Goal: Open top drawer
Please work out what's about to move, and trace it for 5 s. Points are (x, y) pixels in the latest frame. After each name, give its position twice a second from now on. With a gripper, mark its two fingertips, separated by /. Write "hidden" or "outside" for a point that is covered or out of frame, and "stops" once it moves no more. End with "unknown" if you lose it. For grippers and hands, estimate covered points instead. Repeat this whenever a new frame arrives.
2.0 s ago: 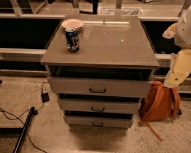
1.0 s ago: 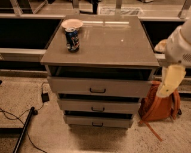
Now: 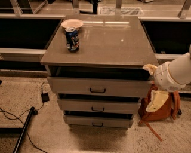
robot gripper with yellow fingers: (143, 68)/(147, 110) (137, 70)/(141, 111) (134, 71)/(136, 111) (132, 70)/(134, 109) (127, 74)/(133, 111) (126, 75)/(133, 110) (124, 74)/(131, 107) (123, 74)/(130, 106) (122, 77)/(127, 104) (122, 81)/(126, 101) (124, 84)/(127, 105)

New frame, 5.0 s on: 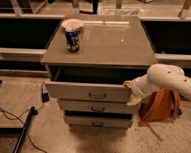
grey top drawer: (99, 85) (99, 87) (99, 88) (99, 89) stops
robot gripper with yellow fingers: (124, 84)/(127, 105) (125, 87)/(129, 110) (127, 91)/(132, 114) (127, 93)/(132, 117) (127, 95)/(132, 119) (125, 85)/(131, 110) (124, 76)/(130, 100) (123, 76)/(127, 90) (123, 81)/(125, 90) (123, 86)/(125, 92) (124, 91)/(126, 94)

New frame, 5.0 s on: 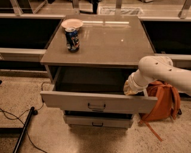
grey top drawer: (99, 90) (99, 92) (99, 94) (98, 96) (98, 98) (98, 99) (98, 99) (98, 99) (98, 99) (98, 102) (97, 105)
robot gripper with yellow fingers: (124, 91)/(126, 94) (125, 95)/(126, 98) (125, 100)/(127, 102) (126, 104)/(128, 106) (128, 108)/(130, 111) (127, 109)/(130, 112) (124, 108)/(126, 110) (119, 107)/(121, 110) (117, 111)/(120, 114) (117, 116)/(120, 119) (118, 122)/(121, 126)

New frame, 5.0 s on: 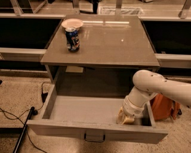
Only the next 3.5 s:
grey top drawer: (97, 105) (97, 108) (97, 109) stops
robot gripper with yellow fingers: (118, 122)/(121, 126) (118, 126)/(122, 129) (118, 128)/(122, 131) (118, 126)/(122, 129) (118, 121)/(122, 124) (118, 117)/(121, 121) (118, 118)/(121, 121) (115, 109)/(127, 129)

